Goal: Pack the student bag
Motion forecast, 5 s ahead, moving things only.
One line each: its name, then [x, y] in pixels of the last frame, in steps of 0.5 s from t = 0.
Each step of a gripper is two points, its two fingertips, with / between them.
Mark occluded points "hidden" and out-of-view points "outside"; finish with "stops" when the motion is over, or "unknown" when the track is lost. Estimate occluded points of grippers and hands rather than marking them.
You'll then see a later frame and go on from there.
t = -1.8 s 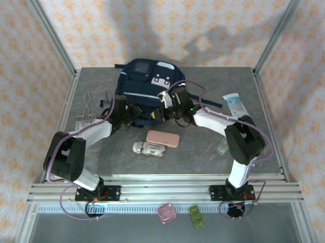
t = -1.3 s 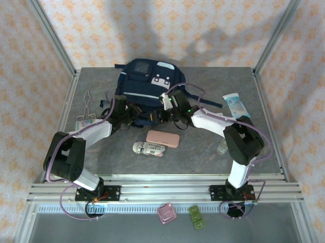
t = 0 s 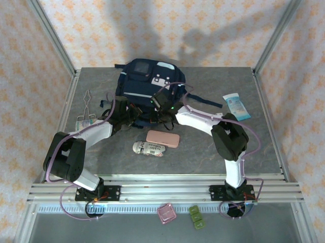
navy backpack: [149, 91] [150, 93] [150, 94] [158, 94] [167, 94] [162, 94] [160, 95] [160, 95] [159, 95] [157, 97] [156, 99]
left gripper: [141, 111]/[140, 113] [139, 112]/[138, 114] [138, 113]/[137, 115] [138, 110]/[136, 112] [135, 99]/[134, 101] [132, 89]/[132, 93] [142, 100]/[143, 108] [153, 107]/[155, 115] [159, 104]/[161, 112] [162, 104]/[163, 113] [163, 112]/[162, 120]
right gripper: [150, 119]/[151, 121] [167, 118]/[167, 120] [174, 109]/[174, 111] [180, 111]/[180, 113] [179, 119]/[180, 122] [171, 114]/[172, 118] [183, 97]/[184, 102] [191, 98]/[192, 103] [191, 100]/[192, 103] [188, 102]/[189, 104] [186, 104]/[187, 106]

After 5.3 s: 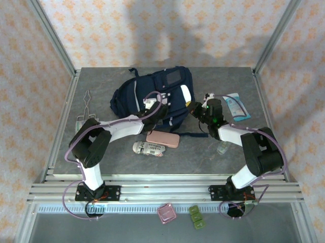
left gripper: [164, 116]/[160, 123] [161, 118]/[159, 123] [159, 120]/[157, 124] [157, 121]/[156, 124] [157, 121]/[156, 124] [150, 117]/[149, 119] [146, 112]/[146, 114] [151, 111]/[151, 113] [153, 110]/[152, 113] [153, 111]/[152, 114] [147, 114]/[147, 116]
right gripper: [186, 104]/[187, 106] [187, 104]/[188, 106] [187, 104]/[188, 106] [187, 104]/[188, 106] [187, 104]/[188, 106] [193, 100]/[194, 102] [189, 95]/[190, 99] [172, 102]/[173, 109] [159, 120]/[162, 127] [154, 120]/[156, 124] [158, 119]/[160, 122]

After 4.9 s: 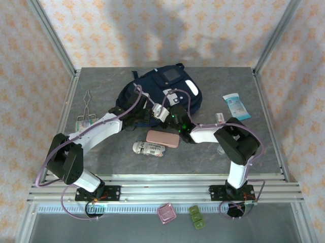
navy backpack: [160, 96] [164, 101] [160, 98] [153, 96] [154, 95] [154, 95] [153, 95] [157, 97] [159, 97] [161, 96] [165, 95]
left gripper: [150, 114]/[149, 116] [138, 113]/[137, 115] [137, 113]/[137, 115] [147, 114]/[147, 117] [150, 110]/[150, 112] [151, 111]/[151, 113] [151, 112]/[151, 115] [139, 109]/[139, 112] [134, 105]/[135, 110] [151, 104]/[147, 113] [171, 100]/[165, 111]
right gripper: [156, 118]/[158, 121] [165, 123]/[166, 125] [171, 110]/[172, 112] [176, 96]/[177, 100] [166, 103]/[176, 113] [162, 101]/[169, 115] [160, 105]/[164, 112] [165, 106]/[167, 110] [168, 94]/[170, 97] [170, 86]/[172, 89] [175, 85]/[177, 88]

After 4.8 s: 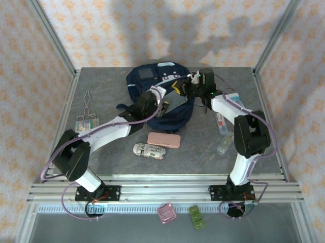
navy backpack: [162, 95] [170, 94] [163, 93] [156, 93] [145, 93] [142, 94] stops
white newspaper-print case: [149, 151] [149, 151] [149, 151] [149, 151] [149, 151] [149, 151] [149, 151] [149, 151] [149, 151] [151, 143] [157, 123]
pink pencil case: [164, 140] [164, 140] [164, 140] [164, 140] [164, 140] [164, 140] [164, 140] [161, 138] [157, 136] stops
left gripper: [168, 103]/[161, 116] [175, 96]/[171, 103] [165, 96]/[162, 101] [155, 96]/[154, 98] [152, 89]/[151, 91] [153, 89]/[152, 92] [153, 90]/[152, 92] [152, 90]/[152, 92] [152, 89]/[152, 92] stops
right gripper: [172, 85]/[174, 88] [179, 85]/[181, 89] [179, 94]/[182, 99] [179, 104]/[182, 109] [181, 97]/[184, 102] [173, 105]/[174, 113] [163, 134]/[166, 142] [153, 154]/[158, 161] [146, 155]/[152, 162] [147, 149]/[153, 156] [152, 129]/[158, 136]

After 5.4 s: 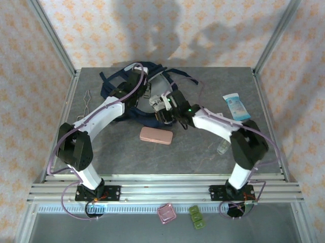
white newspaper-print case: [161, 109] [155, 107] [153, 104] [150, 103] [146, 101] hidden hidden hidden hidden hidden hidden
pink pencil case: [156, 136] [156, 136] [156, 136] [156, 136] [156, 136] [156, 136] [156, 136] [154, 136] [152, 137] [149, 138] [149, 140]
right gripper: [156, 114]/[161, 121] [151, 112]/[156, 119] [160, 110]/[163, 118] [156, 108]/[157, 113] [152, 99]/[153, 103] [153, 94]/[154, 99] [159, 100]/[160, 105] [157, 115]/[160, 121] [154, 131]/[159, 138] [151, 147]/[157, 154] [150, 150]/[156, 157]

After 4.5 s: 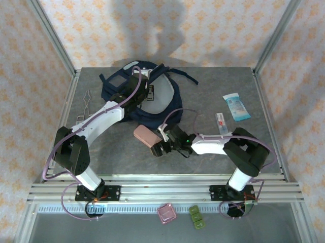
pink pencil case: [149, 138] [149, 140] [149, 142] [150, 142] [158, 130] [158, 118] [157, 107] [156, 95] [153, 89] [150, 84] [148, 81]
right gripper: [151, 148]/[157, 155] [149, 150]/[156, 157] [149, 151]/[155, 158] [149, 151]/[155, 158] [156, 142]/[163, 149] [158, 129]/[164, 136] [158, 117]/[162, 123] [158, 104]/[161, 110] [158, 100]/[160, 106] [158, 99]/[159, 104] [160, 104]/[162, 110]

